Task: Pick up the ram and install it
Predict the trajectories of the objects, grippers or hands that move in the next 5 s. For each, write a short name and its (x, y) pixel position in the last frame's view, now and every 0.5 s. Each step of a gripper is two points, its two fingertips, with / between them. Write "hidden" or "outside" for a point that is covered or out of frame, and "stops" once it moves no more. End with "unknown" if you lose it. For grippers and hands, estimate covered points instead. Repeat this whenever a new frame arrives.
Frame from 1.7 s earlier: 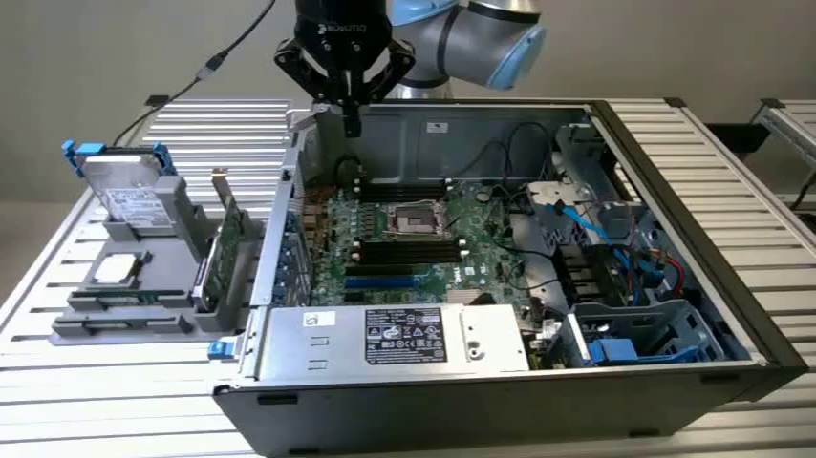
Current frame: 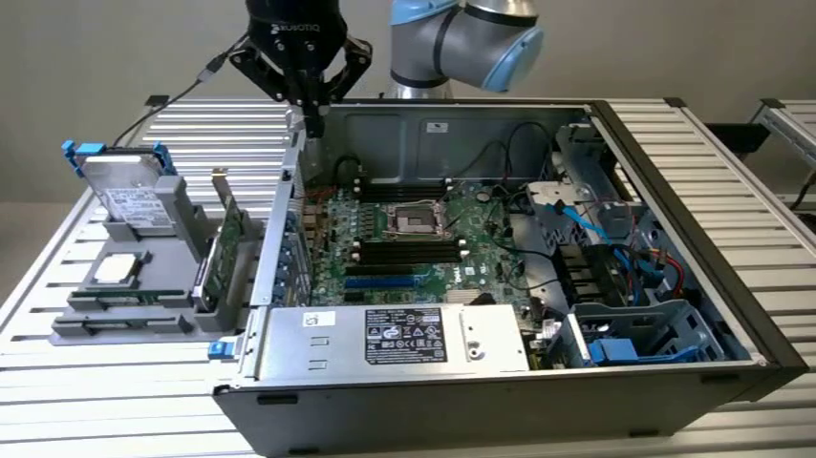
gripper: (314, 131)/(314, 131) (292, 132)/(292, 132) (271, 132)/(270, 132) (248, 132)/(248, 132) (226, 132)/(226, 132) (204, 133)/(204, 133) (182, 136)/(181, 136) (167, 140)/(167, 140) (154, 146)/(154, 146) (138, 156)/(138, 156) (120, 165)/(120, 165)

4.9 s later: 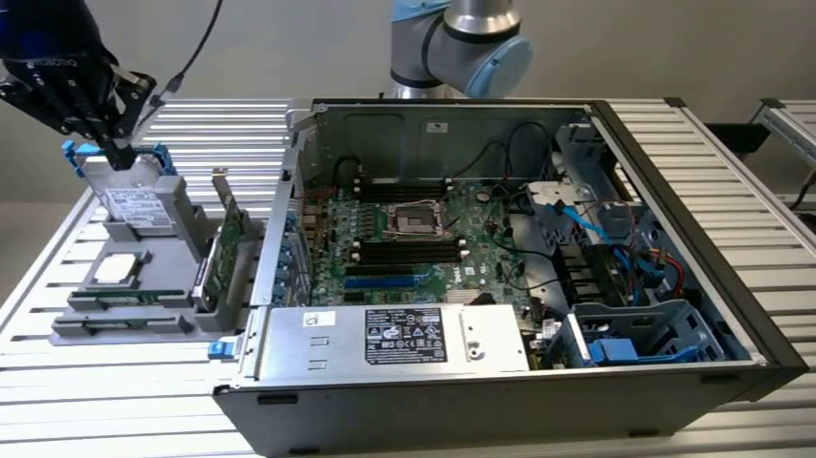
gripper: (123, 163)/(123, 163) (111, 173)/(110, 173) (101, 184)/(100, 184) (91, 195)/(91, 195) (81, 204)/(81, 204) stops

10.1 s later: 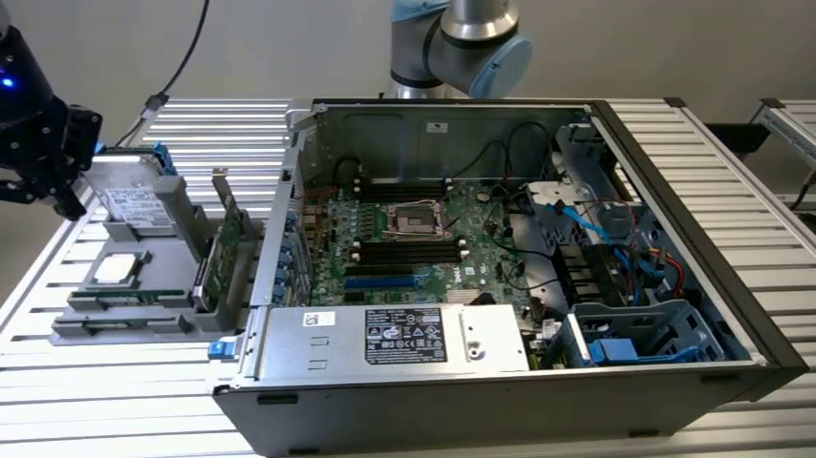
gripper: (72, 212)/(72, 212) (72, 214)/(71, 214) (71, 215)/(71, 215) (71, 217)/(71, 217) (71, 219)/(71, 219) (71, 221)/(71, 221) (72, 224)/(72, 224) (72, 225)/(72, 226) (75, 222)/(70, 230) (79, 220)/(69, 238) (83, 226)/(73, 245)

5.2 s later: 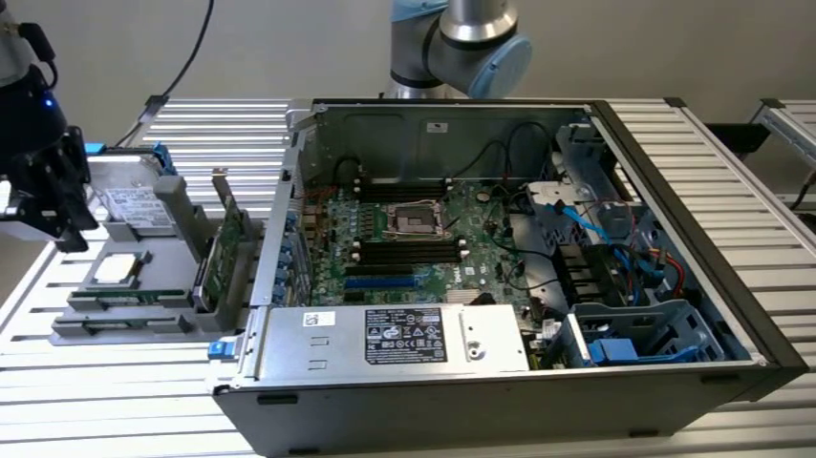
gripper: (84, 229)/(75, 247) (87, 236)/(78, 255) (89, 245)/(80, 264) (92, 253)/(83, 273) (96, 260)/(86, 280) (100, 266)/(90, 286) (104, 272)/(93, 291) (108, 277)/(97, 297) (112, 285)/(101, 305) (117, 293)/(107, 313) (124, 299)/(113, 319)

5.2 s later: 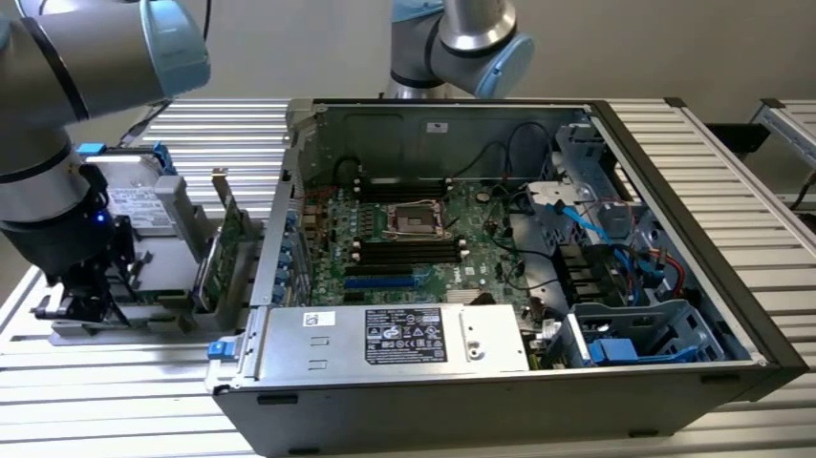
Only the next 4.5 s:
gripper: (126, 301)/(116, 321) (131, 306)/(121, 326) (135, 311)/(126, 330) (137, 313)/(128, 333) (137, 313)/(128, 332) (136, 317)/(130, 329) stops

